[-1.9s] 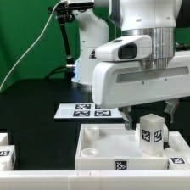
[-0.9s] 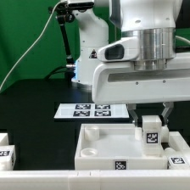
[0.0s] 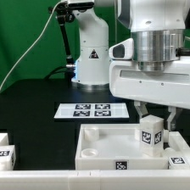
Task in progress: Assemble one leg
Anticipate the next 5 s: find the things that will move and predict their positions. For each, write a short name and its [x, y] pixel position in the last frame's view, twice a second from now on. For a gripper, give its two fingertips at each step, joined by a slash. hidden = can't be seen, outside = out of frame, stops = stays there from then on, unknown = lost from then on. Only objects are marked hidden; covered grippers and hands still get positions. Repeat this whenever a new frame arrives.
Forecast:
white table leg with markers: [161, 130] [161, 130] [161, 130] [161, 130] [165, 129] [166, 129] [166, 129] [166, 129] [166, 129] [166, 129] [167, 129]
gripper: [151, 125]/[165, 128] [137, 126]/[174, 128] [137, 127]/[172, 124] [134, 129]/[163, 123] [143, 127]/[156, 125] [143, 126]/[159, 126] [147, 124]/[163, 126] [149, 123]/[163, 127] [136, 123]/[171, 128] [132, 126]/[168, 125] [134, 128]/[162, 126]

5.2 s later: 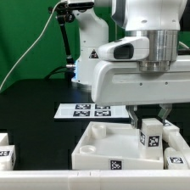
white table leg with markers: [151, 139] [151, 139] [151, 138] [152, 138] [152, 138] [152, 138] [152, 138] [152, 138] [152, 138] [151, 138] [147, 138]
white table leg with markers: [169, 129] [169, 129] [169, 129] [169, 129] [169, 129] [169, 129] [169, 129] [169, 129] [170, 129] [172, 129] [173, 129]
gripper: [139, 128]/[158, 127] [141, 127]/[157, 127] [147, 126]/[162, 128] [152, 125]/[164, 128] [142, 124]/[174, 130] [138, 127]/[175, 127] [137, 129]/[171, 126] [139, 129]/[164, 126] [144, 128]/[159, 127] [145, 127]/[161, 128] [144, 126]/[159, 129]

